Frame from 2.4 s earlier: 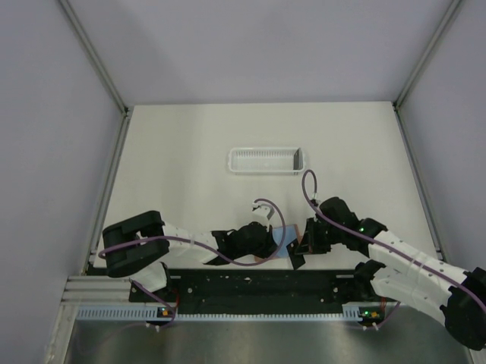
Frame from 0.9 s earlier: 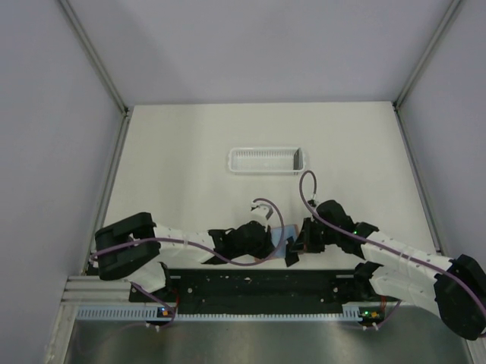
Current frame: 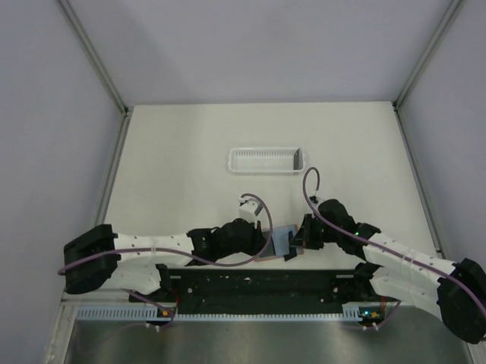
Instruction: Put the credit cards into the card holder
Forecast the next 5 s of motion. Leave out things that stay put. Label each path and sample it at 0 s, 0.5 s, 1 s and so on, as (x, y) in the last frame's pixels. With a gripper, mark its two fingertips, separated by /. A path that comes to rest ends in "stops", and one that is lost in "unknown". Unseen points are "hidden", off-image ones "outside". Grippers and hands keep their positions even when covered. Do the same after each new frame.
black credit card: (290, 246) (288, 243) (285, 242) (277, 242) (276, 236) (278, 236) (280, 240) (280, 240) (278, 241) stops
robot's left gripper: (267, 242)/(267, 242) (263, 240)/(263, 240) (257, 239)/(257, 239) (252, 237)/(252, 237) (251, 239)/(251, 239) (253, 243)/(253, 243) stops
robot's right gripper: (289, 244)/(289, 244) (287, 242)/(287, 242) (284, 240)/(284, 240) (277, 239)/(277, 239) (276, 235)/(276, 235) (284, 238)/(284, 238) (282, 238)/(282, 238) (282, 239)/(282, 239) (279, 239)/(279, 239) (278, 238)/(278, 238) (275, 238)/(275, 238)

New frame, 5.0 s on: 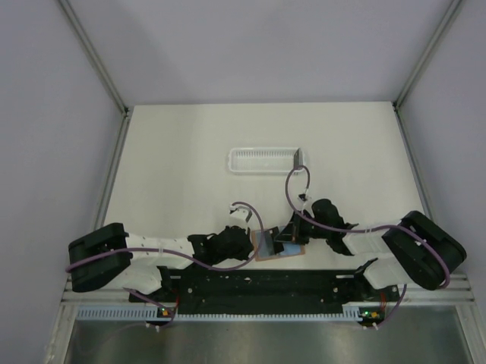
black credit card: (276, 240) (276, 240) (277, 240) (274, 240) (270, 241) (265, 242) stops
robot's left gripper: (252, 247)/(252, 247) (253, 247)/(253, 247) (253, 247)/(253, 247) (253, 247)/(253, 247) (253, 247)/(253, 247) (252, 247)/(252, 247) (246, 241)/(246, 241) (227, 226)/(232, 226) (217, 223)/(230, 224) stops
robot's right gripper: (275, 239)/(275, 239) (272, 237)/(277, 239) (280, 235)/(288, 236) (284, 237)/(284, 237) (273, 239)/(273, 239) (273, 239)/(273, 239) (279, 224)/(289, 223) (292, 184)/(308, 184) (288, 155)/(311, 157) (291, 149)/(313, 150) (292, 156)/(312, 155)

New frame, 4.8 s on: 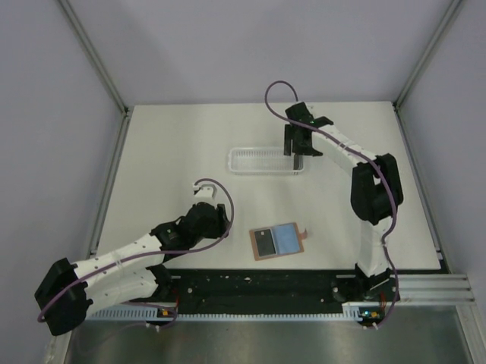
white plastic basket: (267, 160) (267, 160) (269, 160) (273, 161) (275, 161) (278, 160) stops
grey credit card: (297, 159) (297, 159) (299, 160) (304, 160) (307, 160) (310, 160) stops
robot's right gripper: (292, 154)/(312, 155) (293, 160)/(313, 159) (298, 161)/(316, 160) (303, 160)/(314, 159) (306, 158)/(314, 157) (309, 156)/(312, 156) (309, 154)/(310, 154) (310, 154)/(312, 154) (312, 157)/(314, 156) stops

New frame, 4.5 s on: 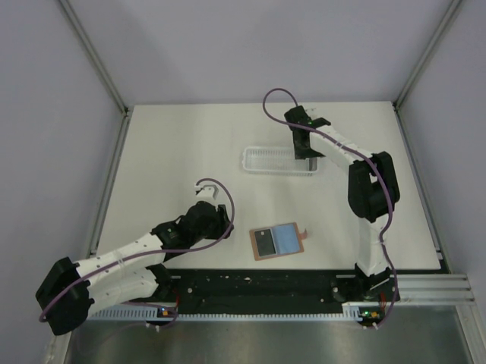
robot's right gripper: (307, 157)/(321, 156) (309, 159)/(322, 157) (311, 161)/(320, 160) (313, 161)/(320, 160) (315, 160)/(321, 159) (317, 158)/(321, 157) (312, 159)/(324, 158) (315, 161)/(325, 160) (317, 161)/(323, 161) (319, 162)/(324, 161) (321, 158)/(325, 158)

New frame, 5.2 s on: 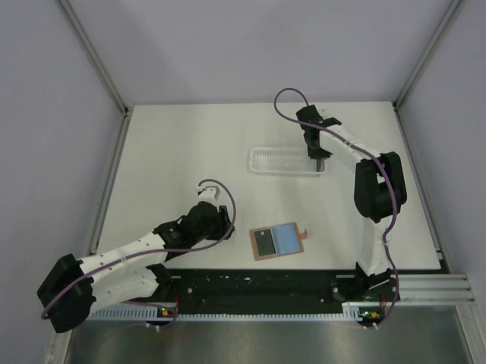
white plastic basket: (288, 162) (288, 162) (288, 162) (288, 162) (288, 162) (287, 162) (281, 164) (277, 167) stops
grey credit card: (320, 161) (320, 161) (320, 161) (320, 161) (320, 161) (319, 161) (313, 164) (308, 166) stops
robot's left gripper: (222, 227)/(233, 227) (222, 225)/(233, 226) (231, 170)/(249, 171) (241, 153)/(257, 154) (244, 155)/(258, 157) (247, 161)/(254, 161) (244, 165)/(248, 165) (237, 169)/(242, 169) stops
robot's right gripper: (321, 158)/(325, 158) (316, 160)/(327, 159) (310, 154)/(323, 153) (309, 147)/(323, 147) (310, 146)/(325, 146) (310, 147)/(325, 148) (308, 149)/(322, 149) (303, 157)/(318, 157) (306, 164)/(320, 163) (307, 167)/(320, 167) (308, 168)/(318, 167)

